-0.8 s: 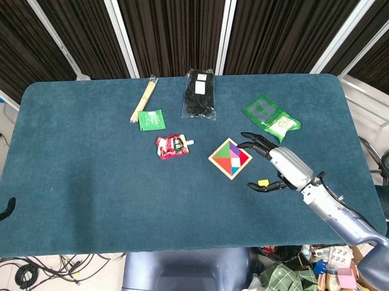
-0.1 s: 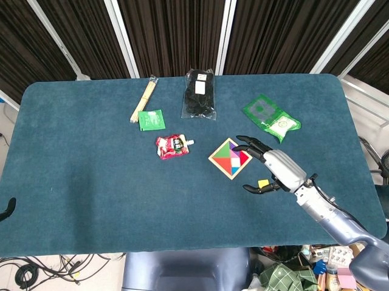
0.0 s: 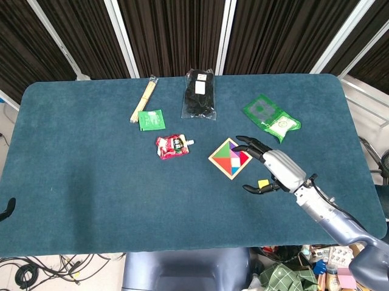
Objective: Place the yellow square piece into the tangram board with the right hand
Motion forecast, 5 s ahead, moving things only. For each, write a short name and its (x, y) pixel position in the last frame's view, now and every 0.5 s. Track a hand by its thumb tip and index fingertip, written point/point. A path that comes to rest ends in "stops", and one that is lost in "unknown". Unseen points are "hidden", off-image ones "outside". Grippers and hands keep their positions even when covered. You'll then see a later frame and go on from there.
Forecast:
yellow square piece: (264, 185) (264, 185) (264, 185) (264, 185) (264, 185) (264, 185) (264, 185) (259, 178) (247, 167) (236, 163) (234, 162)
right robot hand: (244, 186)/(233, 149) (253, 184)/(242, 148) (262, 189)/(252, 160) (266, 193)/(259, 172) (265, 193)/(262, 177) (264, 192)/(262, 179) (264, 192)/(262, 179) (259, 184)/(257, 173) (247, 173)/(246, 161) (236, 169)/(236, 157) (234, 168)/(233, 157)

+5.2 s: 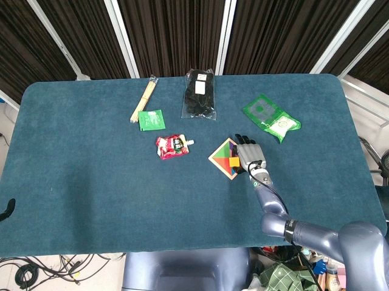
right robot hand: (234, 168)/(233, 156) (234, 168)/(233, 156) (234, 168)/(234, 156) (235, 168)/(234, 156) (235, 168)/(235, 156) (235, 167)/(235, 155) (235, 167)/(235, 156) (235, 168)/(235, 156) (236, 167)/(234, 153) (244, 163)/(242, 142) (275, 159)/(275, 130)

